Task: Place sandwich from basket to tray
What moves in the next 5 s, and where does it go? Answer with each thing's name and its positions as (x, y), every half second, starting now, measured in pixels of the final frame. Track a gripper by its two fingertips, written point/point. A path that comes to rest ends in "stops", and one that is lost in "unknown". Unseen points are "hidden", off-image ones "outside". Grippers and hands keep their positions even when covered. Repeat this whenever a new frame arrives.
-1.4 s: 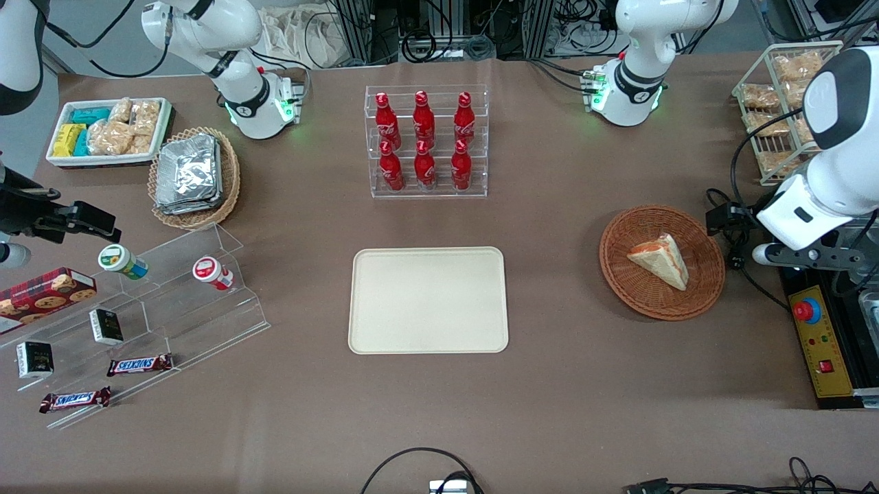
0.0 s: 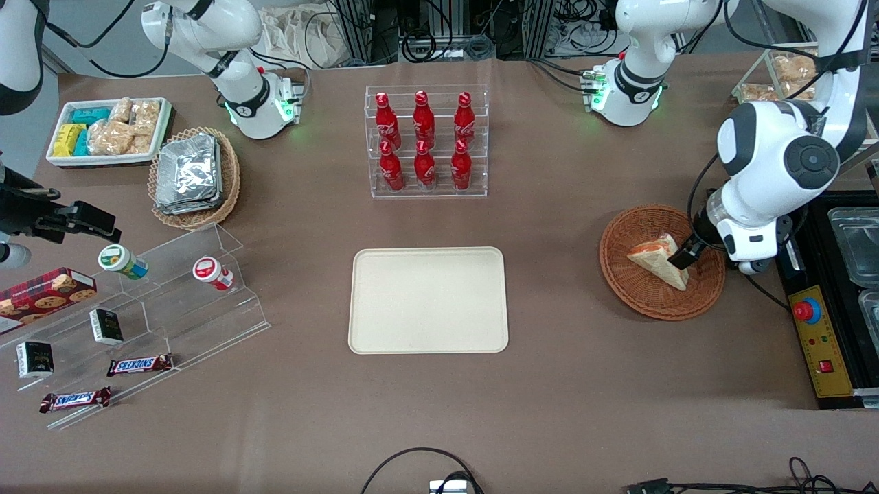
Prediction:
triangular sandwich: (662, 261) (662, 261) (662, 261) (662, 263) (659, 261) (595, 260) (519, 280) (486, 298) stops
gripper: (675, 261)/(696, 230) (660, 256)/(677, 225) (654, 261)/(669, 231) (655, 257)/(661, 245) (654, 252)/(658, 245) (608, 238)/(617, 234) (504, 256)/(512, 255) (481, 282)/(489, 281) (477, 288)/(506, 284) (510, 269)/(555, 261) (572, 249)/(621, 243)

